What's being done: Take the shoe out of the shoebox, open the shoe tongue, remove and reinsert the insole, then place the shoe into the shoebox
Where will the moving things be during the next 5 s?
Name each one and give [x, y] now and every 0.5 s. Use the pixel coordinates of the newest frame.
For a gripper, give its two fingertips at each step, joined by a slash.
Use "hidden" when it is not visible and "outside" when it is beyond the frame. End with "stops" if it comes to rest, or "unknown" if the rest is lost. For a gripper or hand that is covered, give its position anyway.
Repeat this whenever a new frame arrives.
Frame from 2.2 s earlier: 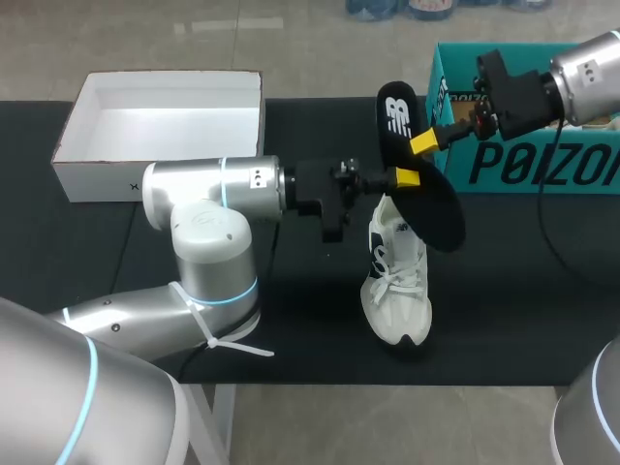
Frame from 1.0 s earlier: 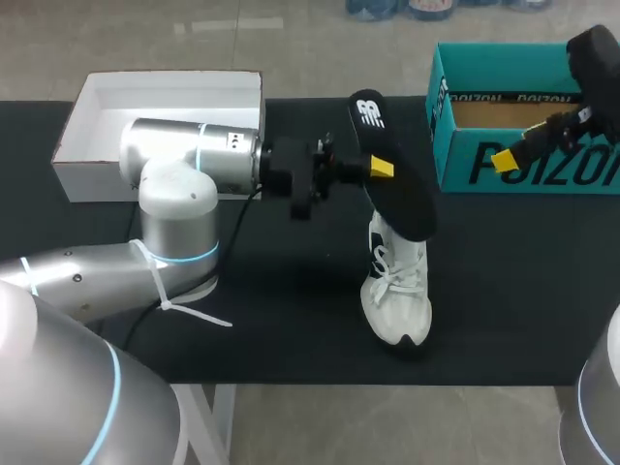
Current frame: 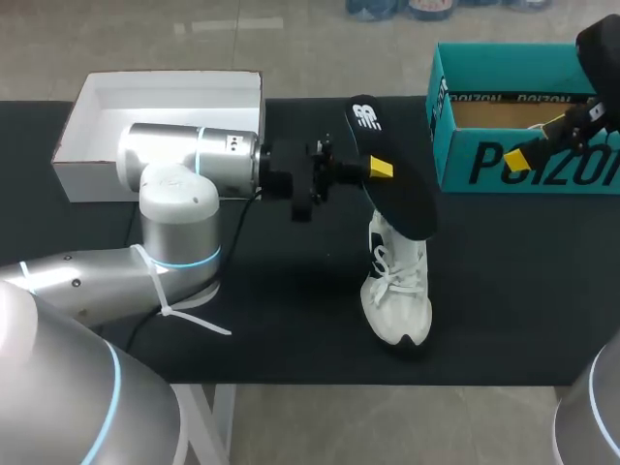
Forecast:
black and blue insole: [392, 171] [387, 161] [383, 150] [379, 134] [385, 115] [380, 109] [383, 115] [387, 124] [386, 127] [386, 127] [382, 140]
robot's left gripper: [392, 174]/[391, 175] [381, 156]/[381, 158] [378, 147]/[378, 149] [378, 135]/[378, 138] [385, 118]/[385, 120] [381, 109]/[381, 110] [386, 107]/[385, 106] stops
robot's right gripper: [509, 164]/[542, 137] [509, 164]/[542, 137] [509, 165]/[542, 138] [509, 165]/[542, 138] [509, 165]/[542, 138] [509, 165]/[542, 138] [509, 165]/[542, 138] [517, 157]/[556, 127] [486, 141]/[528, 105] [476, 134]/[519, 99] [475, 132]/[518, 97]

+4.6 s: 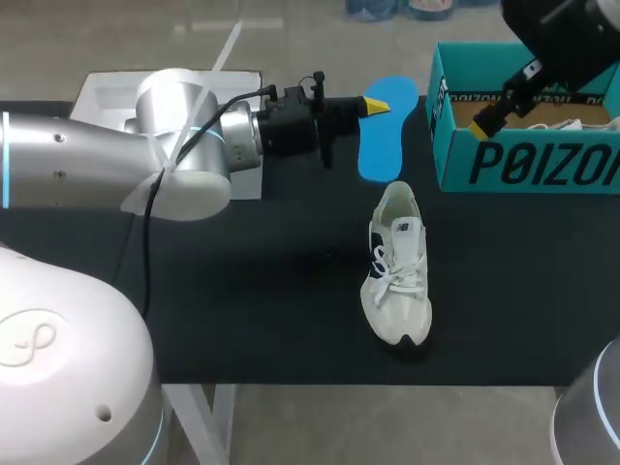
black and blue insole: [387, 127] [380, 143] [374, 159] [371, 160] [368, 147] [352, 123] [345, 107] [349, 99] [357, 57] [360, 41] [360, 54]
robot's left gripper: [388, 111]/[388, 108] [388, 110]/[388, 108] [381, 146]/[381, 144] [371, 151]/[372, 150] [372, 153]/[373, 153] [344, 125]/[345, 126] [343, 116]/[343, 119] [345, 104]/[345, 107] [356, 45]/[356, 48] stops

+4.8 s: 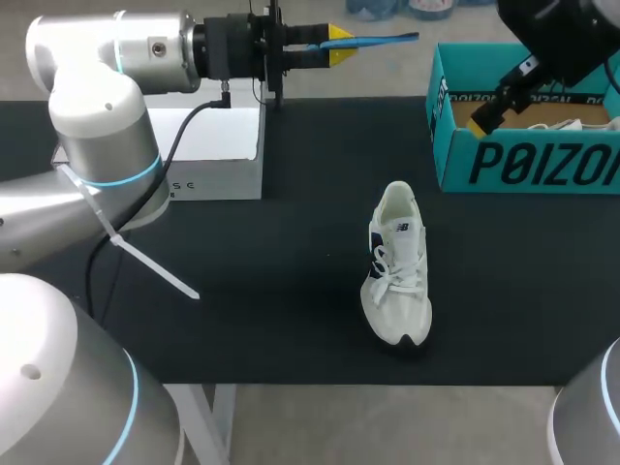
black and blue insole: [360, 42] [360, 73] [360, 105] [363, 102] [360, 106] [360, 106] [360, 106] [364, 109] [372, 119] [380, 129] [380, 138]
robot's left gripper: [357, 45]/[357, 49] [362, 56]/[362, 59] [356, 100]/[357, 103] [357, 102]/[357, 105] [357, 103]/[357, 106] [357, 103]/[357, 106] [357, 103]/[356, 105] [357, 103]/[356, 105] [373, 132]/[372, 134] [384, 134]/[384, 135] [374, 147]/[374, 148]

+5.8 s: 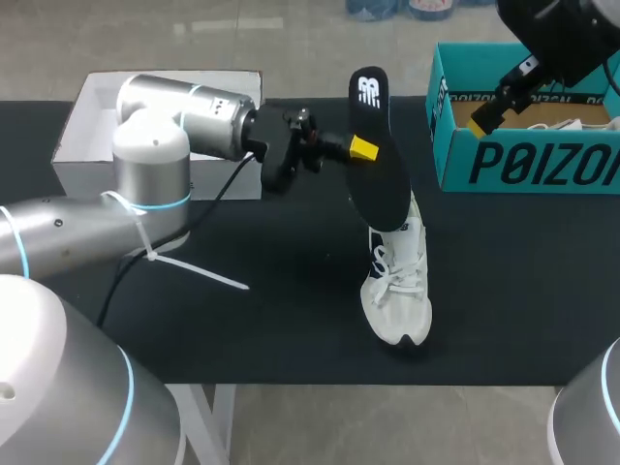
robot's left gripper: [376, 156]/[376, 157] [377, 156]/[377, 158] [376, 156]/[376, 158] [376, 156]/[376, 158] [376, 156]/[376, 158] [376, 156]/[376, 158] [376, 156]/[376, 158] [375, 155]/[375, 159] [353, 136]/[349, 171] [302, 161]/[291, 214] [298, 163]/[280, 221]
robot's right gripper: [475, 132]/[517, 97] [474, 131]/[516, 98] [462, 123]/[491, 112] [431, 146]/[444, 147] [401, 157]/[412, 158] [383, 160]/[395, 161] [383, 158]/[388, 158] [383, 156]/[384, 157] [391, 156]/[392, 156] [392, 161]/[393, 161] [392, 162]/[393, 162]

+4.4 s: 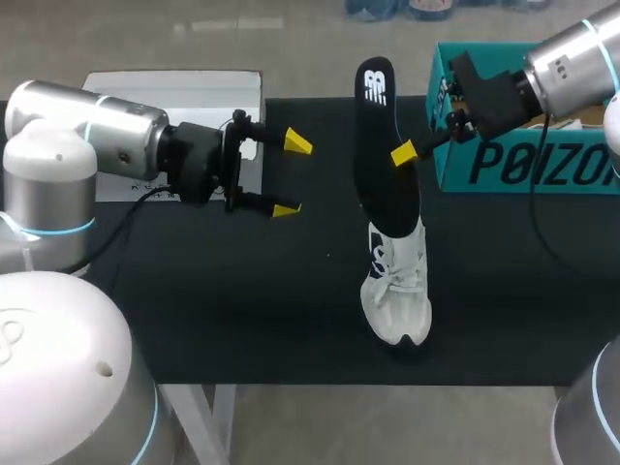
black and blue insole: [385, 152] [382, 153] [383, 154] [383, 154] [383, 154] [384, 155] [389, 155] [394, 145] [398, 146] [401, 166] [402, 172]
robot's left gripper: [311, 153]/[301, 204] [298, 163]/[281, 221] [298, 165]/[281, 222] [299, 165]/[281, 222] [272, 165]/[247, 220] [274, 174]/[242, 225] stops
robot's right gripper: [394, 160]/[395, 160] [391, 162]/[392, 162] [392, 163]/[393, 163] [392, 163]/[393, 163] [392, 163]/[393, 163] [392, 163]/[393, 163] [399, 164]/[400, 164] [409, 146]/[410, 146] [408, 153]/[408, 153] [414, 178]/[414, 178] [412, 197]/[413, 197]

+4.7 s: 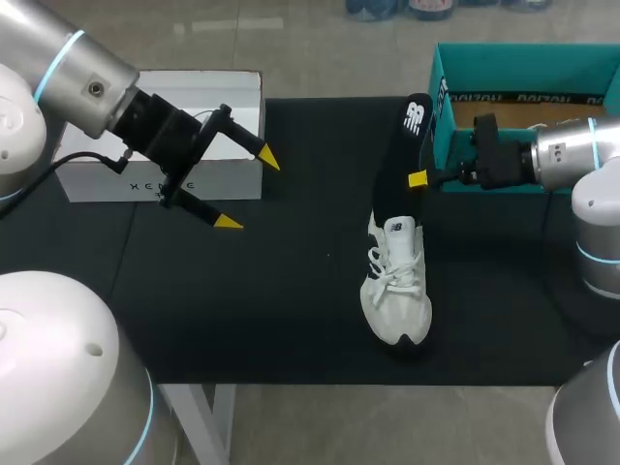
black and blue insole: [402, 174] [402, 171] [401, 167] [400, 168] [400, 184] [397, 208] [396, 214] [396, 216] [395, 219] [395, 229] [395, 244]
robot's right gripper: [410, 182]/[410, 182] [416, 194]/[417, 194] [411, 178]/[412, 178] [410, 176]/[410, 176] [413, 192]/[414, 191] [407, 221]/[408, 221] [399, 226]/[401, 225] [394, 207]/[404, 198] [398, 204]/[400, 203] [398, 215]/[399, 215] [398, 236]/[401, 234]

